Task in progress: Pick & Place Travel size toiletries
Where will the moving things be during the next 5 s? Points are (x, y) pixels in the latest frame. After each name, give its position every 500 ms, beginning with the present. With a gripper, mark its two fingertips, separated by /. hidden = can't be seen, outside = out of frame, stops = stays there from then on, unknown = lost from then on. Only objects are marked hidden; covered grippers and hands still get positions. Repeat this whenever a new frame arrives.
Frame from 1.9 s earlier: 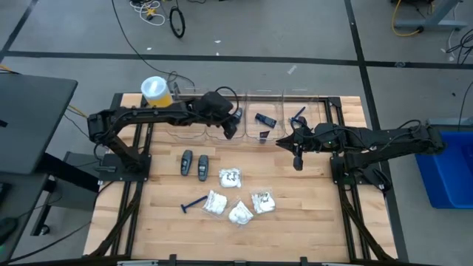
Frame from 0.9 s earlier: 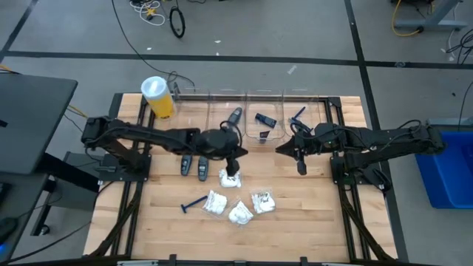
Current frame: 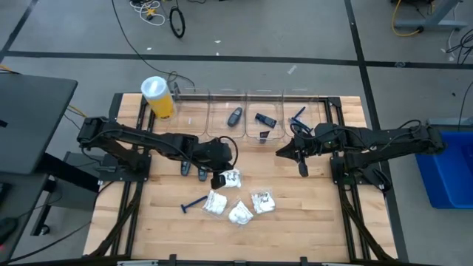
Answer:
robot's left gripper: (232, 168)/(232, 168) (217, 161)/(217, 162) (206, 160)/(206, 161) (195, 168)/(195, 168) (183, 166)/(183, 167) (182, 163)/(184, 164) (179, 164)/(186, 167) (180, 161)/(190, 164) stops

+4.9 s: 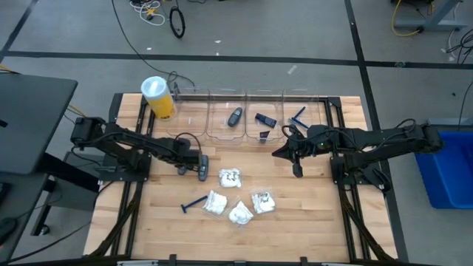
dark gray toiletry bottle: (185, 163) (185, 163) (185, 163) (189, 163) (198, 160) (213, 138) (217, 127) (219, 117) (218, 104) (224, 107) (226, 109)
robot's left gripper: (180, 160)/(191, 163) (181, 161)/(190, 164) (181, 161)/(190, 164) (185, 161)/(194, 164) (193, 158)/(202, 162) (211, 135)/(219, 140) (214, 125)/(221, 132) (215, 117)/(222, 122) (215, 103)/(223, 108) (221, 106)/(229, 111) (224, 108)/(232, 112)
robot's right gripper: (272, 155)/(272, 154) (272, 155)/(272, 154) (272, 155)/(272, 154) (272, 155)/(272, 154) (272, 155)/(272, 155) (272, 155)/(272, 154) (276, 146)/(276, 146) (282, 140)/(282, 139) stops

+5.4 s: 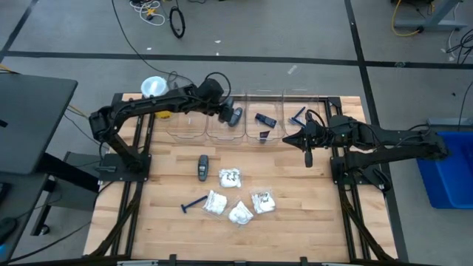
dark gray toiletry bottle: (226, 109) (223, 113) (222, 117) (223, 120) (221, 123) (220, 127) (221, 127) (220, 128) hidden hidden (220, 129)
robot's left gripper: (222, 108)/(230, 112) (219, 110)/(227, 114) (220, 114)/(228, 118) (220, 118)/(227, 122) (219, 118)/(228, 122) (219, 119)/(228, 123) (221, 120)/(226, 122) (224, 122)/(226, 123) (223, 123)/(223, 124) (227, 140)/(228, 140) (226, 158)/(226, 158)

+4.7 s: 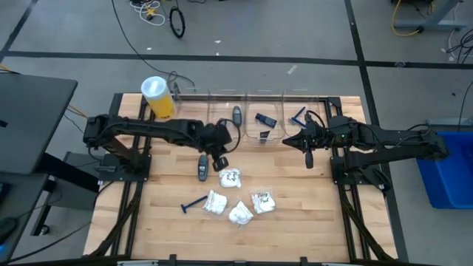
robot's left gripper: (226, 151)/(226, 151) (224, 163)/(225, 163) (216, 172)/(216, 172) (211, 170)/(211, 172) (204, 170)/(204, 170) (199, 171)/(199, 172) (203, 170)/(202, 172) (205, 167)/(198, 175) (205, 166)/(195, 173) (207, 162)/(196, 168) (209, 163)/(198, 168)

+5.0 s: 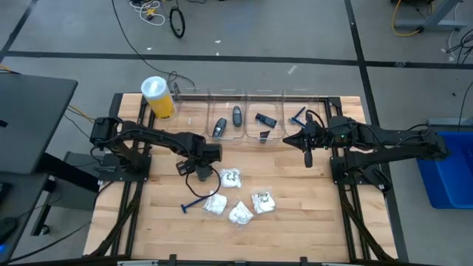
dark gray toiletry bottle: (203, 168) (203, 169) (202, 169) (202, 169) (202, 169) (202, 169) (202, 169) (205, 169) (211, 170) (223, 169) (235, 161)
robot's left gripper: (209, 163)/(198, 168) (205, 165)/(195, 169) (206, 166)/(195, 170) (204, 168)/(194, 172) (204, 168)/(194, 172) (204, 168)/(195, 172) (204, 168)/(195, 172) (206, 168)/(196, 172) (211, 169)/(201, 173) (226, 166)/(218, 174) (235, 159)/(229, 169)

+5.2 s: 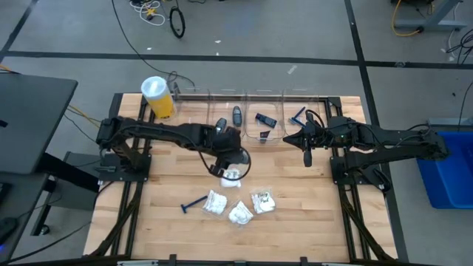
dark gray toiletry bottle: (239, 155) (241, 140) (235, 122) (230, 104) (230, 104) (230, 104) (231, 107) (231, 110) (230, 111) stops
robot's left gripper: (238, 151)/(234, 162) (239, 137)/(236, 148) (232, 113)/(231, 124) (226, 103)/(226, 113) (227, 104)/(227, 114) (229, 104)/(229, 114) (229, 110)/(230, 119) (228, 111)/(228, 120) (228, 110)/(228, 121) (227, 112)/(227, 122) (225, 114)/(225, 121)

